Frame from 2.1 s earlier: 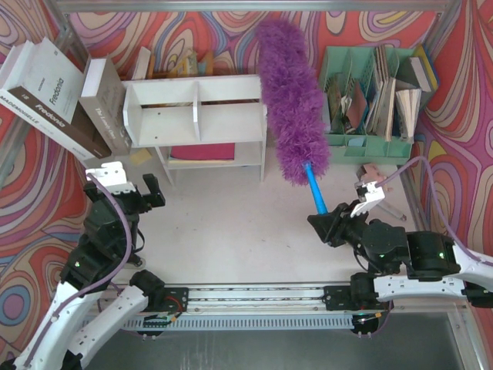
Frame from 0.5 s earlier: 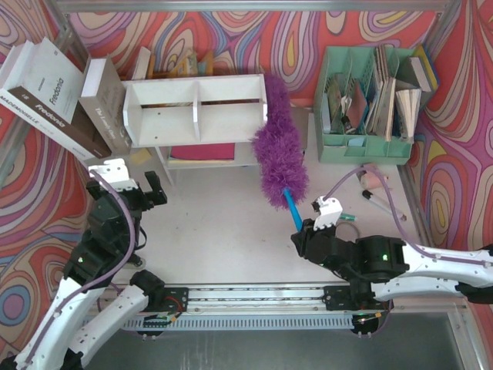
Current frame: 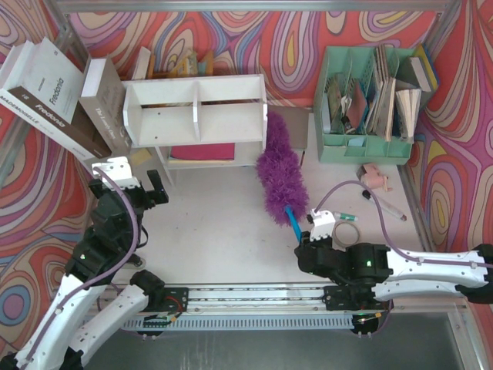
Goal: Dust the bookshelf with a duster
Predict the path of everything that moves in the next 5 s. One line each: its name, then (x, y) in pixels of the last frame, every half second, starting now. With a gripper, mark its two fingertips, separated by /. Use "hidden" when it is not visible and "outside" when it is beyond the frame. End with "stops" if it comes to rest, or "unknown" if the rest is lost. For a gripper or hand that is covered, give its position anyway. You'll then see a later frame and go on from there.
purple duster with blue handle: (280, 170) (278, 168) (277, 166) (276, 157) (275, 149) (276, 180) (274, 168) (274, 162) (279, 156) (285, 150) (262, 133)
robot's right gripper: (296, 251)/(303, 249) (291, 232)/(298, 230) (292, 249)/(299, 247) (288, 245)/(295, 243) (289, 237)/(296, 234) (292, 259)/(299, 256) (288, 249)/(295, 248) (288, 245)/(295, 243) (295, 255)/(302, 253) (305, 237)/(311, 235) (302, 229)/(308, 225)

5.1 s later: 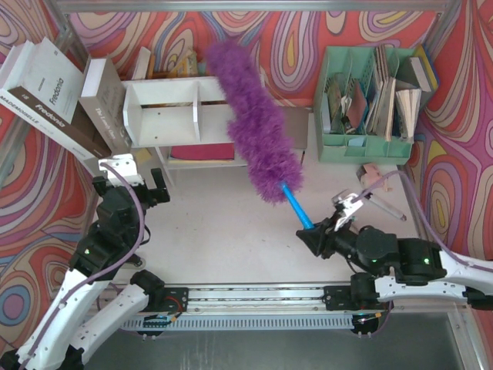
purple duster with blue handle: (257, 129) (227, 157) (223, 179) (217, 198) (225, 191) (230, 186) (221, 186) (224, 182) (207, 192) (220, 186) (229, 182)
robot's right gripper: (297, 233)/(303, 228) (291, 251)/(296, 245) (296, 260)/(301, 254) (290, 268)/(294, 262) (289, 264)/(294, 259) (289, 261)/(294, 256) (266, 266)/(271, 261) (278, 257)/(283, 252) (265, 262)/(270, 257) (268, 261)/(273, 256) (281, 253)/(286, 249)

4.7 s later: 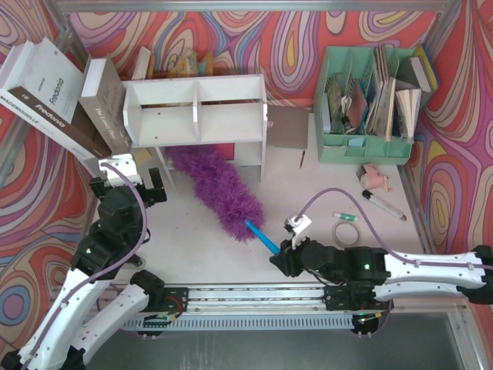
purple duster with blue handle: (216, 187) (234, 180) (247, 177) (258, 173) (263, 171) (261, 171) (262, 173) (263, 173) (258, 172) (253, 172) (246, 174)
robot's right gripper: (271, 259)/(276, 254) (275, 255)/(281, 252) (287, 248)/(294, 245) (282, 249)/(289, 246) (290, 247)/(297, 245) (288, 244)/(295, 241) (289, 248)/(296, 246) (290, 246)/(297, 244) (275, 247)/(282, 243) (271, 252)/(277, 248) (268, 251)/(274, 247)

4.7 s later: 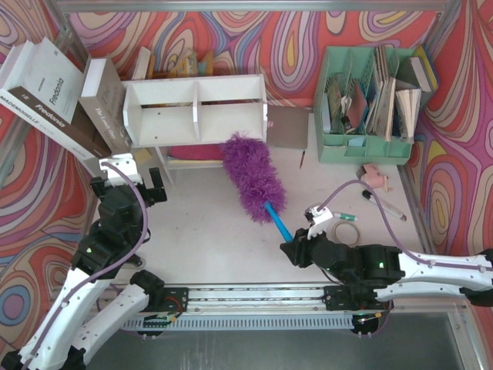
purple duster with blue handle: (251, 172) (242, 175) (234, 179) (226, 183) (219, 186) (232, 183) (250, 178) (258, 176) (235, 180) (221, 190) (216, 199)
robot's right gripper: (282, 246)/(288, 243) (255, 255)/(261, 251) (272, 255)/(278, 251) (256, 265)/(261, 260) (267, 264)/(272, 260) (269, 256)/(275, 252) (284, 248)/(290, 245) (287, 250)/(293, 248) (278, 252)/(283, 248) (273, 267)/(277, 262) (275, 276)/(279, 271)

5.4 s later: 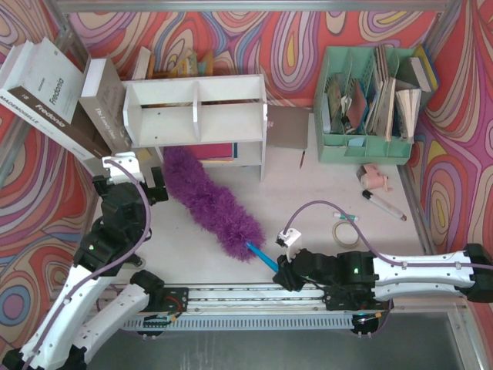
purple duster with blue handle: (213, 207) (215, 210) (220, 218) (217, 211) (215, 206) (213, 205) (211, 203) (212, 202) (212, 201) (221, 200) (237, 195)
robot's right gripper: (274, 279)/(279, 274) (280, 282)/(284, 277) (285, 279)/(290, 274) (283, 271)/(288, 267) (262, 269)/(268, 265) (268, 264)/(273, 260) (259, 267)/(264, 263) (258, 270)/(264, 266) (260, 262)/(265, 258) (255, 267)/(260, 262) (272, 257)/(278, 254)

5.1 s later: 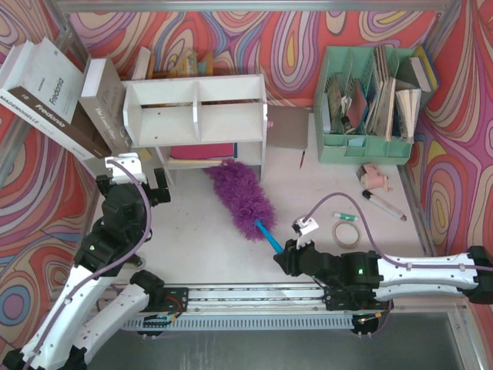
purple duster with blue handle: (240, 194) (219, 200) (265, 190) (256, 190) (241, 193) (215, 198) (236, 195) (221, 198) (231, 196) (205, 206) (211, 210)
robot's right gripper: (275, 257)/(281, 254) (263, 261)/(269, 257) (289, 253)/(295, 251) (267, 259)/(273, 255) (269, 258)/(275, 255) (260, 257)/(266, 254) (263, 259)/(270, 256) (260, 256)/(266, 253) (266, 259)/(272, 256) (256, 259)/(261, 255) (265, 263)/(271, 258)

